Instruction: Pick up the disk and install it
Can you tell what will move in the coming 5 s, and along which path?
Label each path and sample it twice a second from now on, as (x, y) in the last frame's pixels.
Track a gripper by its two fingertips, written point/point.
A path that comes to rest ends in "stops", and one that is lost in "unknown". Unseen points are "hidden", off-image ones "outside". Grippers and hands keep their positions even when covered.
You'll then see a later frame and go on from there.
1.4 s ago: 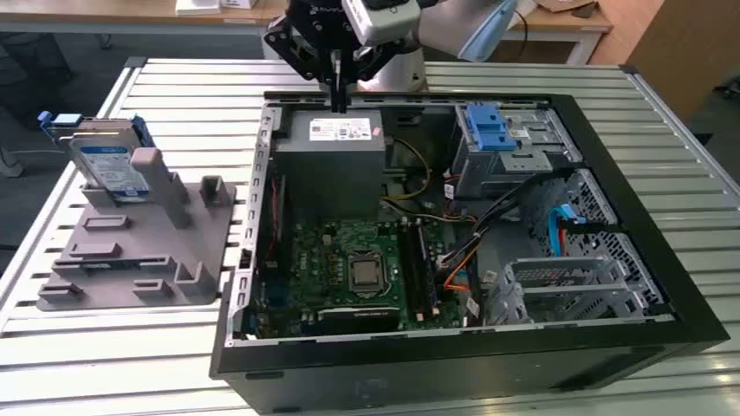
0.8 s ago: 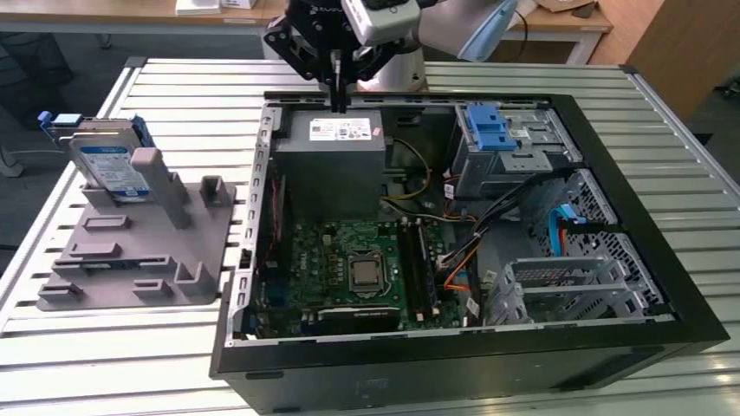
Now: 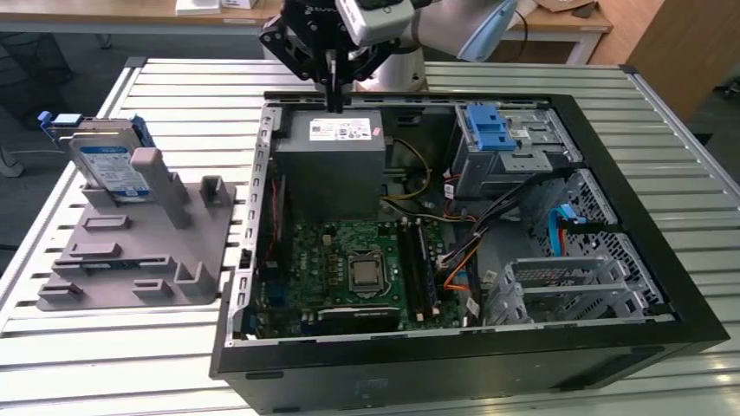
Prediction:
gripper: (340, 111)/(336, 111) (337, 111)/(332, 111) (334, 111)/(329, 111) (330, 112)/(325, 112) (326, 112)/(322, 112) (326, 112)/(322, 112) (324, 112)/(320, 112) (321, 111)/(317, 111) stops

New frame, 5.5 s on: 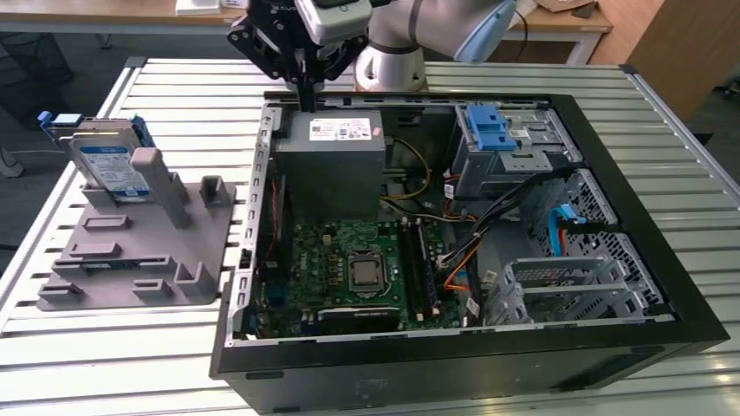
gripper: (314, 110)/(309, 110) (310, 110)/(305, 110) (306, 111)/(301, 110) (302, 111)/(298, 111) (299, 110)/(295, 110) (294, 109)/(289, 109) (287, 106)/(282, 106) (283, 106)/(279, 106) stops

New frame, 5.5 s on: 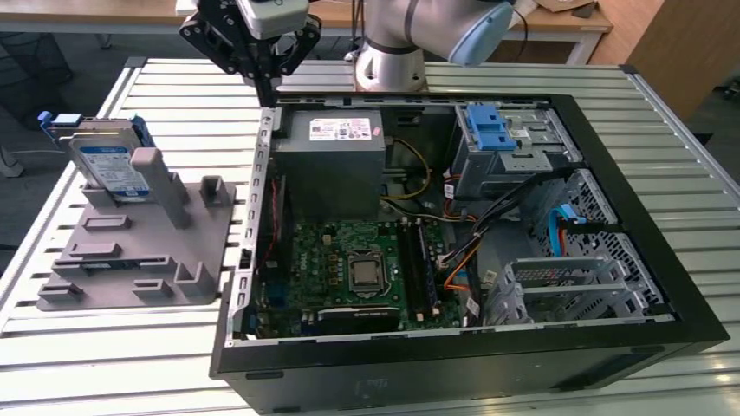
gripper: (275, 106)/(270, 106) (271, 106)/(267, 106) (271, 106)/(266, 106) (270, 106)/(266, 106) (269, 106)/(264, 106) (267, 106)/(263, 106) (265, 106)/(260, 106) (263, 107)/(258, 106) (260, 107)/(256, 107) stops

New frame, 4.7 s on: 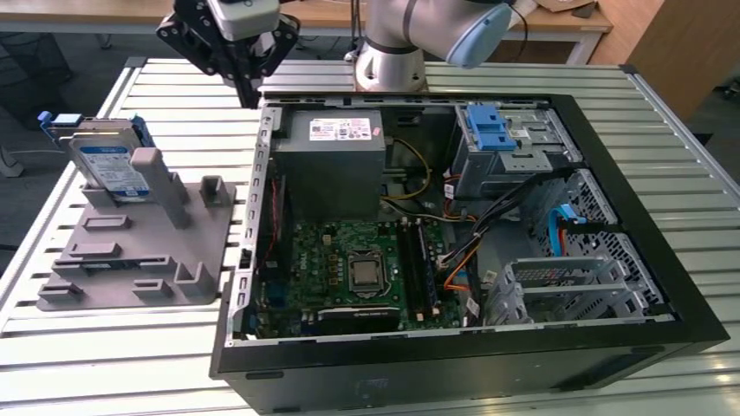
gripper: (257, 107)/(252, 107) (254, 107)/(249, 107) (251, 107)/(247, 107) (248, 107)/(244, 107) (245, 108)/(241, 108) (243, 108)/(238, 108) (240, 108)/(235, 108) (237, 108)/(232, 108) (234, 109)/(229, 108) stops

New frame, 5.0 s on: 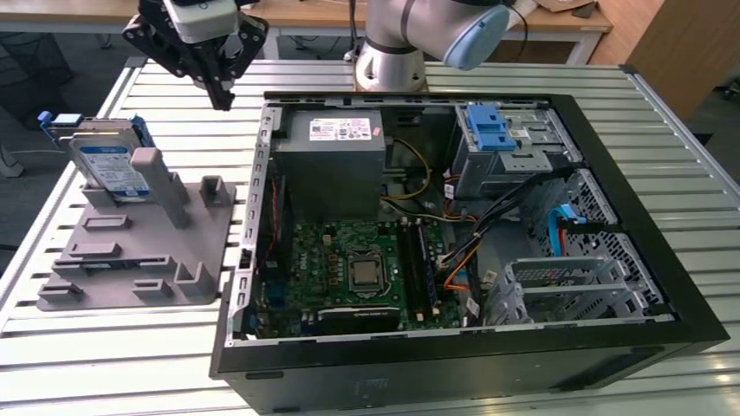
gripper: (230, 109)/(225, 109) (228, 109)/(224, 109) (226, 109)/(222, 109) (224, 109)/(220, 109) (223, 110)/(218, 109) (221, 110)/(217, 110) (220, 110)/(215, 110) (218, 110)/(213, 110) stops

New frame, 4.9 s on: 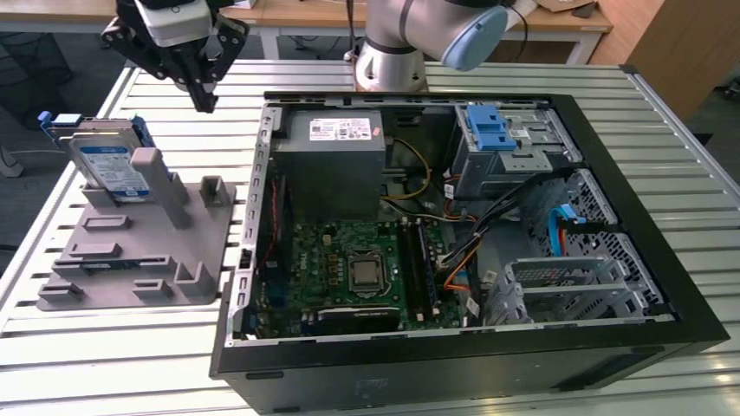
gripper: (213, 111)/(208, 111) (211, 111)/(206, 111) (209, 111)/(205, 111) (208, 112)/(203, 112) (206, 112)/(201, 112) (204, 112)/(200, 112) (203, 113)/(199, 113) stops

